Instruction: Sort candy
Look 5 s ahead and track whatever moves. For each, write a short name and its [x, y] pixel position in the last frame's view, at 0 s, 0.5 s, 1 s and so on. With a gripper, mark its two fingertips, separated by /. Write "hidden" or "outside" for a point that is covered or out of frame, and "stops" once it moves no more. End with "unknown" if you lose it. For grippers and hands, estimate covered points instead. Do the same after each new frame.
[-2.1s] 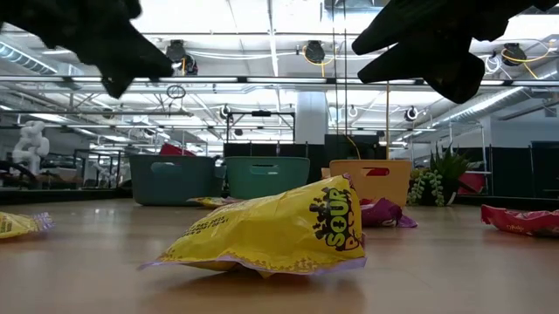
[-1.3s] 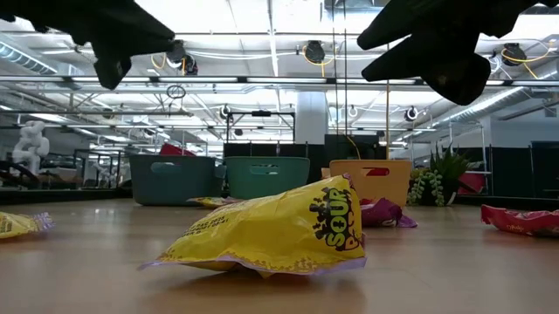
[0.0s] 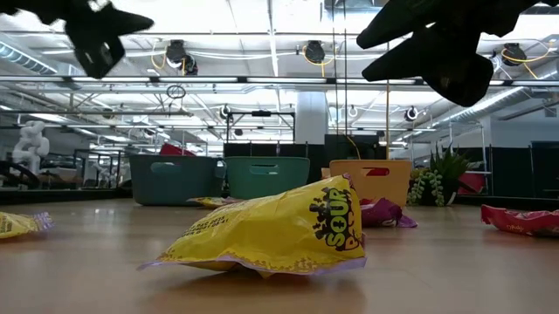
yellow candy bag: [9, 225] [9, 225] [8, 228] [15, 232] [37, 230] [51, 208] [161, 95] [256, 105] [296, 152] [288, 165] [280, 178]
robot's left gripper: [152, 24]/outside [64, 112]/[18, 93] [2, 258]/outside [29, 256]/outside [68, 243]/[31, 251] [48, 241]/[45, 241] [209, 84]/[209, 84] [264, 108]/[264, 107] [292, 128]/[294, 125] [295, 117]/[299, 112] [280, 107]/[283, 101]
robot's right gripper: [360, 47]/[364, 75] [367, 42]/[371, 72] [366, 39]/[371, 70] [364, 32]/[368, 64] [362, 27]/[366, 60] [369, 22]/[372, 56] [381, 14]/[382, 51] [370, 21]/[373, 52] [341, 43]/[349, 66] [332, 51]/[342, 72] [367, 52]/[375, 79]

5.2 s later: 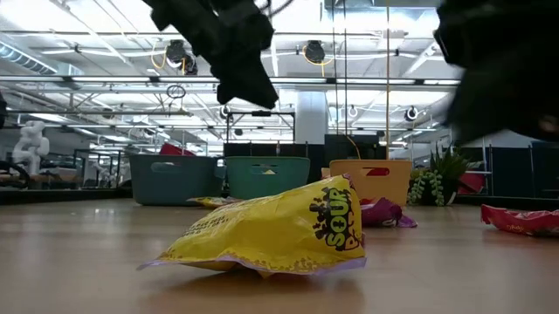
red candy bag: [526, 221] [526, 221] [526, 221] [526, 221] [526, 221] [529, 218] [518, 210] [453, 155] [374, 98] [351, 148] hidden
robot's left gripper: [272, 105]/[275, 98] [227, 89]/[228, 78] [197, 54]/[192, 40] [192, 58]/[185, 45] [170, 49]/[161, 39] [155, 42]/[146, 33] [142, 46]/[131, 37] [145, 44]/[135, 35] [148, 45]/[139, 37] [142, 43]/[132, 34] [142, 43]/[132, 34]
robot's right gripper: [442, 125]/[451, 141] [550, 171]/[551, 173] [527, 174]/[528, 176] [492, 135]/[493, 137] [517, 121]/[551, 141] outside [529, 237]/outside [475, 150]/[475, 150] [380, 105]/[380, 105] [361, 145]/[364, 145] [349, 132]/[366, 135]

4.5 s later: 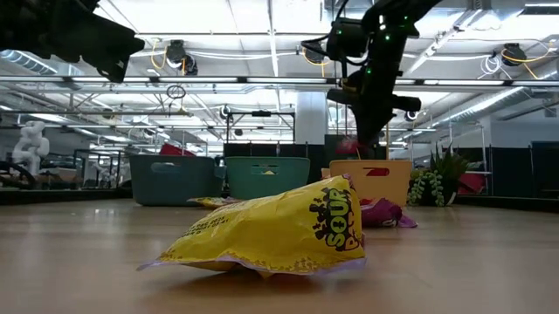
red candy bag: hidden hidden hidden hidden hidden [314, 190] [330, 113] hidden hidden hidden hidden
robot's left gripper: [142, 43]/[132, 34] [142, 43]/[132, 34] [143, 44]/[133, 35] [144, 49]/[134, 41] [143, 55]/[133, 48] [145, 59]/[136, 52] stops
robot's right gripper: [361, 145]/[364, 145] [349, 132]/[366, 135] [322, 98]/[342, 109] [306, 140]/[329, 148] [312, 208]/[338, 210] [321, 205]/[323, 205] [327, 110]/[327, 110] [360, 116]/[360, 116] [355, 118]/[370, 121] [351, 118]/[375, 122] [341, 92]/[358, 103]

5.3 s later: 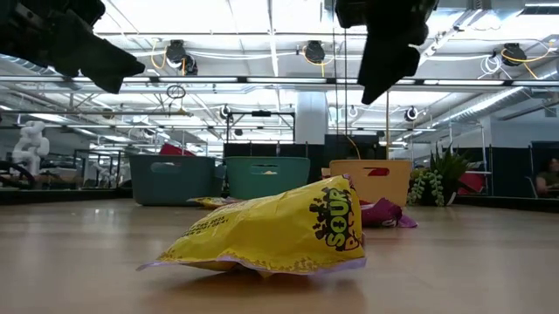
yellow Sour Patch candy bag: [271, 231] [271, 231] [271, 231] [173, 210] [186, 89] hidden hidden hidden hidden hidden hidden
robot's left gripper: [143, 67]/[134, 60] [143, 67]/[133, 60] [130, 73]/[118, 66] [129, 75]/[117, 68] stops
robot's right gripper: [359, 86]/[363, 103] [323, 90]/[294, 111] [320, 153]/[260, 165] outside [199, 119]/[199, 119] [253, 120]/[254, 120] [265, 132]/[276, 136] [266, 119]/[277, 123] [308, 106]/[322, 112] [344, 137]/[373, 143] [361, 224]/[403, 231]

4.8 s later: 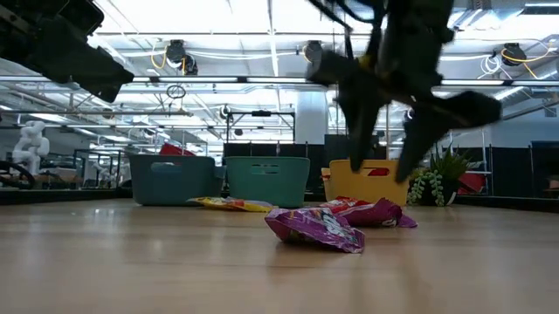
purple candy bag: [376, 215] [370, 211] [383, 210] [307, 116] [225, 83] [185, 133] [176, 177] stops
red candy bag: [345, 205] [345, 205] [345, 205] [345, 205] [345, 205] [345, 205] [345, 205] [345, 205] [345, 205] [343, 205] [338, 190]
robot's right gripper: [356, 172]/[395, 182] [374, 251]/[414, 252] [387, 217]/[390, 217] [313, 78]/[313, 78] [223, 77]/[223, 77] [192, 119]/[199, 123] [203, 91]/[220, 100] [281, 67]/[298, 71] [321, 145]/[347, 143] [325, 193]/[350, 195] [328, 226]/[348, 228]

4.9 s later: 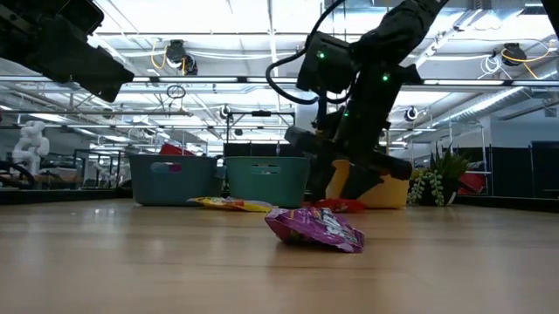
red candy bag: [337, 206] [343, 129] [358, 102] hidden hidden hidden hidden hidden hidden hidden hidden
purple candy bag: [315, 229] [315, 229] [315, 229] [315, 229] [315, 229] [315, 229] [315, 229] [288, 230] [255, 233] [231, 147] [220, 63]
robot's right gripper: [323, 225]/[347, 228] [334, 165]/[337, 166] [357, 90]/[357, 91] [356, 139]/[362, 140] [353, 122]/[369, 127] [354, 78]/[371, 90] [341, 50]/[353, 69] [316, 84]/[320, 113] [287, 274]/[293, 264] [245, 159]/[246, 159] [222, 46]/[222, 46]

